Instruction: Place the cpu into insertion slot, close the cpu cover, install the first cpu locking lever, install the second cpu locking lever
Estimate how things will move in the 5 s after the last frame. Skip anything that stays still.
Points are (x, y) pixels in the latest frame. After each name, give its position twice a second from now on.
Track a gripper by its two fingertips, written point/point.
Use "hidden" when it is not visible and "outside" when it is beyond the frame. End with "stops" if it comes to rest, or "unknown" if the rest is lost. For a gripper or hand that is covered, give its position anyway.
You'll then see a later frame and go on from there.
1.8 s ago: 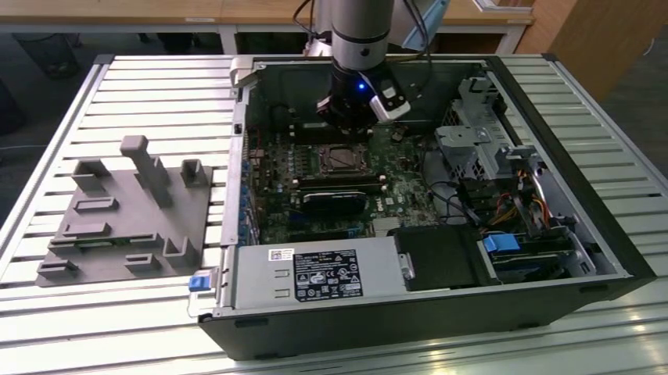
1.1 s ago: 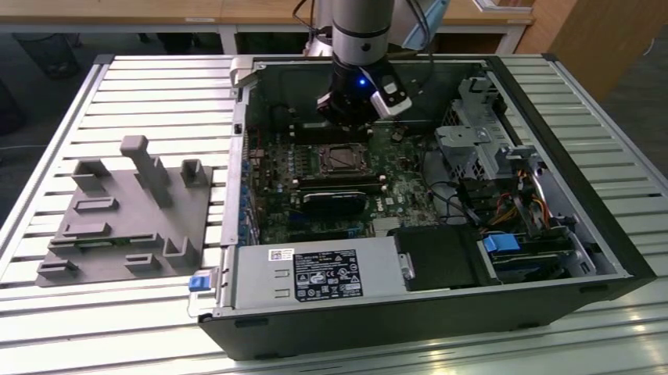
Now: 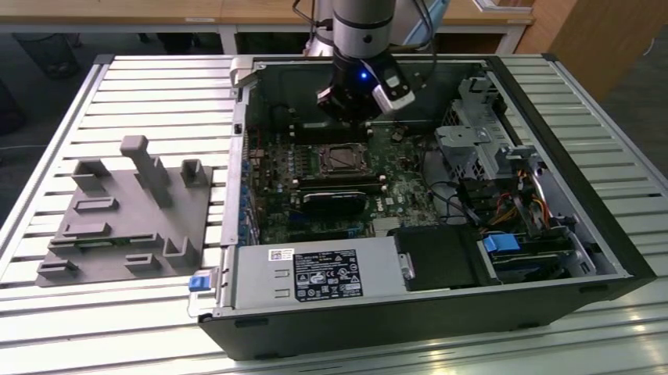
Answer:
gripper: (359, 152)/(357, 152) (359, 154)/(358, 154) (360, 156)/(358, 157) (360, 158)/(359, 158) (360, 156)/(359, 156) (361, 158)/(359, 158) (361, 161)/(360, 162) (361, 166)/(359, 166) (361, 170)/(360, 170) (362, 174)/(361, 174) (363, 178)/(361, 178)

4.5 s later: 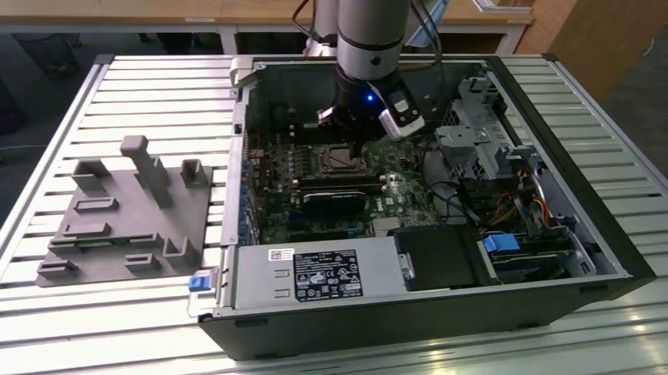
gripper: (362, 174)/(361, 174) (363, 178)/(361, 178) (363, 179)/(361, 179) (363, 180)/(362, 180) (363, 181)/(361, 182) (356, 183)/(355, 183) (350, 186)/(348, 186) (348, 189)/(347, 189) (343, 192)/(342, 192) (339, 194)/(338, 194) (336, 194)/(335, 195)

